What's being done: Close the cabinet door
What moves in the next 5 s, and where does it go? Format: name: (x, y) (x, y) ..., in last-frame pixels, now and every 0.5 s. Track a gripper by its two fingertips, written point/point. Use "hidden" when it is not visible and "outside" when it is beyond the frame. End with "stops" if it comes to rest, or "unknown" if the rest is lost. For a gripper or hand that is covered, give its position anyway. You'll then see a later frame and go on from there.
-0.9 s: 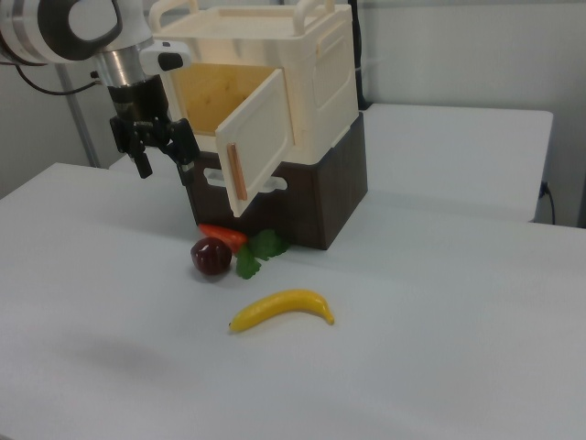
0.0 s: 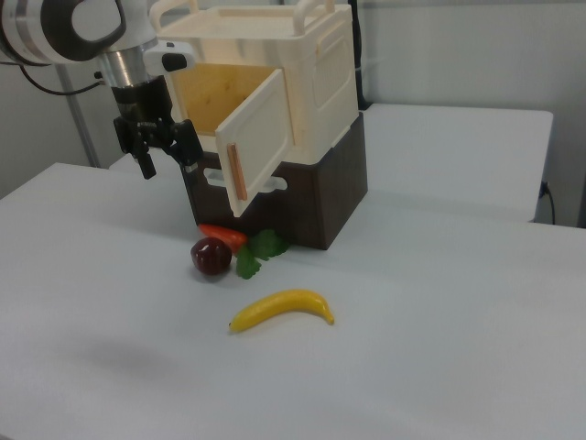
cream cabinet door with copper handle: (255, 140) (255, 140) (255, 140) (255, 140) (255, 140) (255, 140) (254, 140) (240, 134) (227, 129) (223, 123) (225, 116)
gripper: (192, 183)/(154, 177) (184, 188)/(163, 184) (172, 191)/(171, 190) (170, 177)/(170, 177) (176, 106)/(176, 106) (242, 95)/(242, 95) (268, 123)/(268, 123) (241, 120)/(240, 120) (209, 120)/(209, 120) (204, 114)/(203, 114) (211, 106)/(211, 106)

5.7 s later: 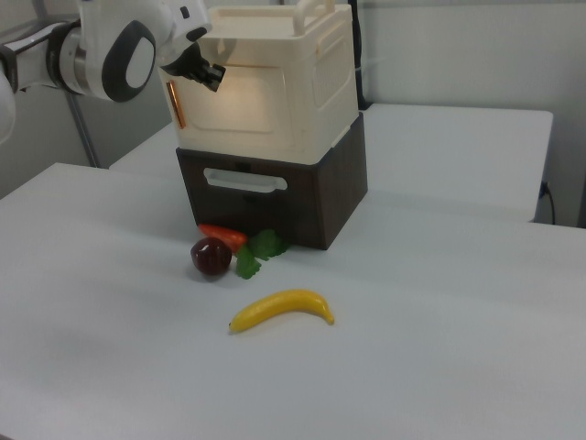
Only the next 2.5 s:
gripper: (216, 86)/(216, 86) (221, 87)/(221, 87) (223, 84)/(222, 84) (216, 115)/(216, 115) (181, 162)/(181, 162) (162, 183)/(161, 183)

